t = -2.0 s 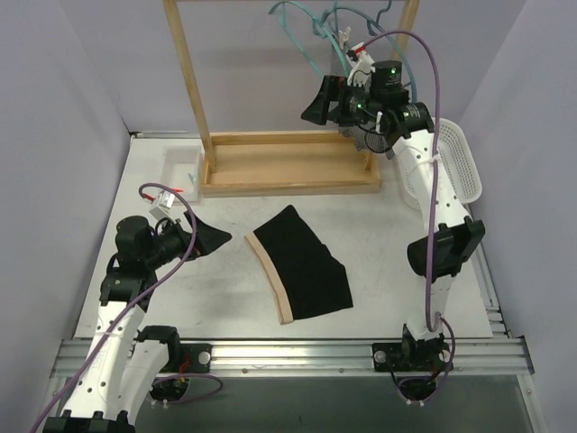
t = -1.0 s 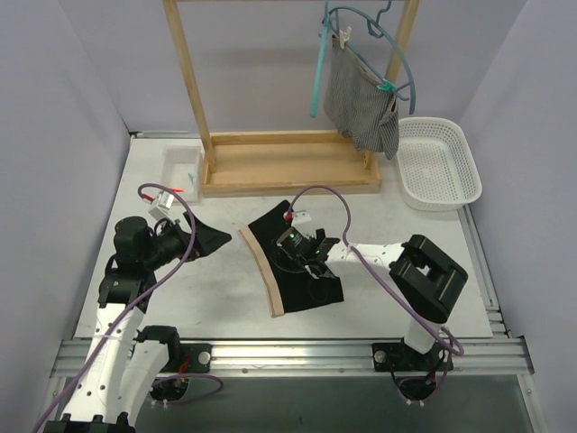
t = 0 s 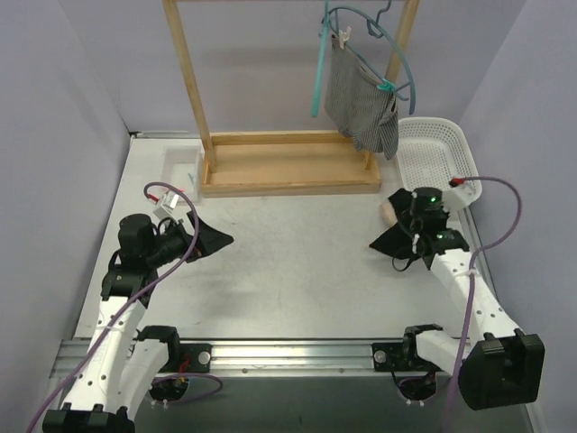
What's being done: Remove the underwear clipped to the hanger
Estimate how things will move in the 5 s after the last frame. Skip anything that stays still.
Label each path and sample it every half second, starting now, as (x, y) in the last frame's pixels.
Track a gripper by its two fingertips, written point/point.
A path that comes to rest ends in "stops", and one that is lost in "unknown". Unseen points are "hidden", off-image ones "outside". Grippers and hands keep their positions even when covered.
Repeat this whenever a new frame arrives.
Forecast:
black underwear with beige waistband: (400, 226) (453, 148) (429, 163) stops
wooden clothes rack: (290, 98) (290, 98) (290, 98) (290, 98) (290, 98) (291, 98) (292, 100) (293, 105) (294, 113) stops
teal hanger: (321, 54) (319, 53) (319, 53) (321, 54) (320, 53) (324, 53) (322, 56) (321, 67) (323, 80) stops
grey-blue hanger: (374, 51) (374, 51) (374, 51) (374, 51) (374, 50) (375, 49) (376, 52) (377, 63) (379, 79) (382, 82) (382, 83)
grey striped underwear: (362, 104) (362, 104) (362, 104) (362, 104) (362, 103) (363, 98) (364, 102) (365, 112) (365, 127) (364, 132) (368, 134)
teal clothespin: (386, 87) (386, 87) (387, 87) (386, 87) (387, 86) (390, 85) (391, 90) (391, 103) (393, 120) (393, 123) (376, 122)
white clothespin: (344, 37) (344, 37) (344, 37) (344, 37) (344, 37) (343, 36) (343, 40) (347, 50) (349, 63) (352, 67) (365, 62)
robot's left gripper: (216, 243)/(232, 237) (221, 234)/(236, 226) (221, 210)/(236, 201) (223, 181)/(223, 181) (228, 172)/(228, 172) (229, 178)/(229, 178) (229, 182)/(229, 182) (228, 193)/(228, 193) (226, 206)/(226, 206) (217, 210)/(234, 197) (216, 215)/(233, 205)
robot's right gripper: (414, 209)/(416, 211) (469, 125)/(471, 127) (436, 146)/(453, 163) (372, 183)/(374, 184) (344, 175)/(346, 175) (339, 176)/(341, 176) (341, 180)/(343, 180) (342, 192)/(343, 193) (340, 208)/(342, 209) (312, 200)/(342, 199) (317, 231)/(346, 219)

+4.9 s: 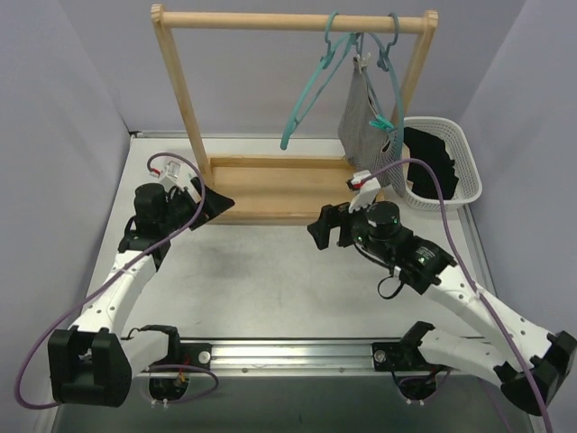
teal hanger: (320, 81) (323, 82) (321, 81) (318, 80) (321, 82) (319, 81) (321, 83) (329, 85) (330, 84) stops
grey-blue hanger: (383, 83) (379, 84) (377, 78) (375, 78) (382, 82) (385, 82) (389, 80) (380, 79) (383, 71) (395, 94) (395, 174)
grey striped underwear: (369, 132) (365, 142) (366, 138) (363, 140) (368, 140) (374, 136) (380, 135) (368, 131) (376, 129) (367, 154) (372, 223)
teal clothespin: (381, 124) (362, 119) (347, 110) hidden hidden (362, 117) (371, 115) (372, 115) (376, 111) (387, 154) (386, 225)
white clothespin: (362, 62) (373, 61) (392, 63) (395, 62) (384, 61) (375, 58) (376, 56) (368, 55) (369, 46) (373, 79) (367, 155)
robot's left gripper: (216, 212)/(233, 201) (216, 221)/(233, 212) (218, 227)/(235, 219) (219, 232)/(235, 224) (219, 233)/(235, 226) (219, 233)/(235, 225) (219, 233)/(235, 225) (219, 233)/(235, 224) (219, 231)/(234, 222) (218, 227)/(233, 219) (238, 229)/(251, 225)
robot's right gripper: (309, 227)/(339, 217) (390, 182)/(422, 177) (342, 134)/(387, 138) (329, 118)/(371, 128) (349, 125)/(375, 132) (372, 131)/(388, 134) (380, 132)/(384, 132) (383, 125)/(387, 125) (384, 119)/(389, 119) (391, 165)/(395, 165) (392, 234)/(395, 234)

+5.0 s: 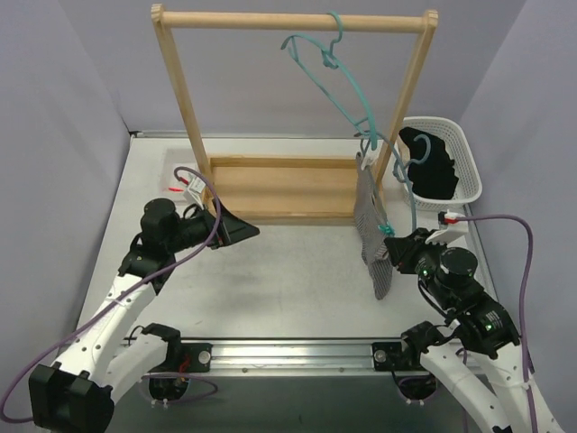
grey-blue hanger: (395, 179) (372, 190) (349, 202) (333, 210) (328, 212) (329, 212) (340, 208) (353, 202) (355, 199) (354, 199) (334, 204)
grey striped underwear: (372, 227) (362, 231) (352, 236) (346, 239) (347, 240) (348, 241) (343, 243) (335, 246) (333, 245) stops
teal clothespin: (386, 230) (366, 238) (347, 247) (333, 252) (326, 255) (327, 256) (301, 244) (257, 225) (192, 190) (178, 168) (180, 176)
white clothespin: (367, 160) (350, 176) (333, 191) (322, 202) (319, 203) (321, 201) (330, 194) (341, 187) (343, 183) (340, 184) (320, 192)
robot's left gripper: (246, 233)/(259, 229) (295, 246)/(307, 241) (321, 236)/(334, 230) (322, 256)/(337, 250) (326, 260)/(340, 253) (334, 257)/(334, 256) (320, 244)/(320, 244) (248, 226)/(248, 226) (189, 192)/(189, 192) (175, 175)/(179, 170) (175, 189)/(190, 169)
robot's right gripper: (387, 239)/(390, 239) (366, 254)/(369, 254) (336, 265)/(340, 265) (338, 261)/(342, 261) (335, 265)/(338, 264) (337, 263)/(341, 262) (340, 262)/(344, 261) (349, 255)/(353, 256) stops

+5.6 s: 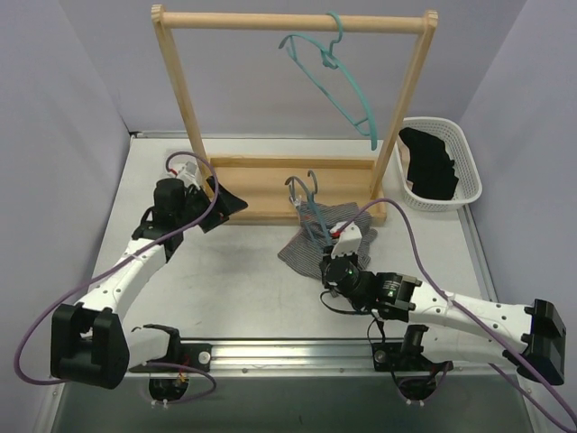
grey-blue hanger: (309, 209) (294, 215) (291, 218) (296, 216) (307, 211) stops
grey striped underwear: (326, 244) (317, 246) stops
white clothespin: (296, 202) (277, 211) (273, 214) (280, 213) (296, 206) stops
robot's left gripper: (228, 216)/(246, 203) (260, 215)/(279, 204) (259, 207)/(280, 196) (256, 211)/(275, 199) (261, 208)/(280, 195) (270, 203)/(291, 192) (277, 202)/(298, 192) (286, 200)/(297, 195) (291, 197)/(292, 197) (281, 207)/(298, 199) (283, 204)/(301, 194)
robot's right gripper: (322, 264)/(325, 263) (306, 270)/(309, 269) (306, 269)/(310, 267) (314, 264)/(318, 263) (321, 260)/(325, 259) (316, 261)/(320, 260) stops

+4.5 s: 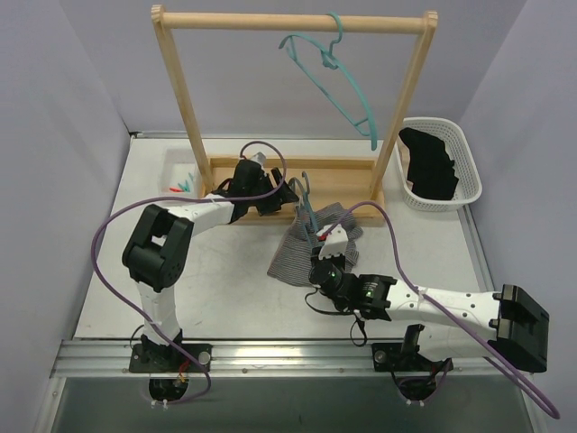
grey-blue hanger: (307, 210) (305, 210) (305, 210) (306, 210) (300, 212) (298, 210) stops
white clothespin: (299, 203) (297, 203) (297, 203) (297, 202) (289, 207) (285, 207) (287, 207) (284, 209) stops
robot's left gripper: (281, 207)/(298, 199) (283, 204)/(301, 194) (290, 201)/(297, 197) (292, 201)/(292, 201) (283, 211)/(283, 210) (278, 212)/(278, 212) (276, 219)/(287, 207) (266, 211)/(283, 198) (270, 222)/(287, 208) (281, 216)/(281, 216) (272, 217)/(287, 203)

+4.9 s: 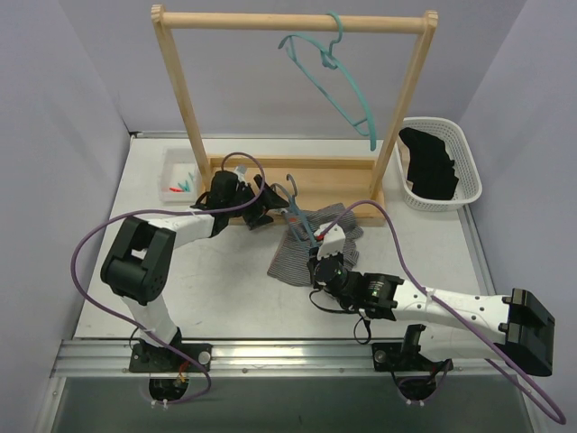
grey-blue hanger: (295, 212) (294, 212) (296, 212) (300, 212) (313, 204) (315, 200) (313, 199) (292, 161) (281, 102) (291, 64) (296, 60)
white clothespin: (282, 210) (281, 210) (280, 210) (276, 208) (210, 205) (179, 186) (179, 175) (182, 172) stops
robot's left gripper: (273, 219)/(288, 204) (275, 213)/(288, 200) (281, 207)/(282, 207) (276, 205)/(276, 205) (208, 204)/(209, 204) (176, 187)/(177, 186) (161, 175)/(175, 155) (166, 177)/(182, 157) (165, 193)/(185, 176) (173, 208)/(192, 192) (174, 208)/(192, 193)
robot's right gripper: (309, 263)/(313, 262) (309, 263)/(313, 262) (309, 263)/(313, 262) (314, 262)/(318, 261) (323, 254)/(327, 253) (326, 251)/(330, 251) (326, 253)/(330, 252) (315, 232)/(319, 231) (299, 171)/(303, 169) (306, 131)/(310, 130) (312, 125)/(316, 124)

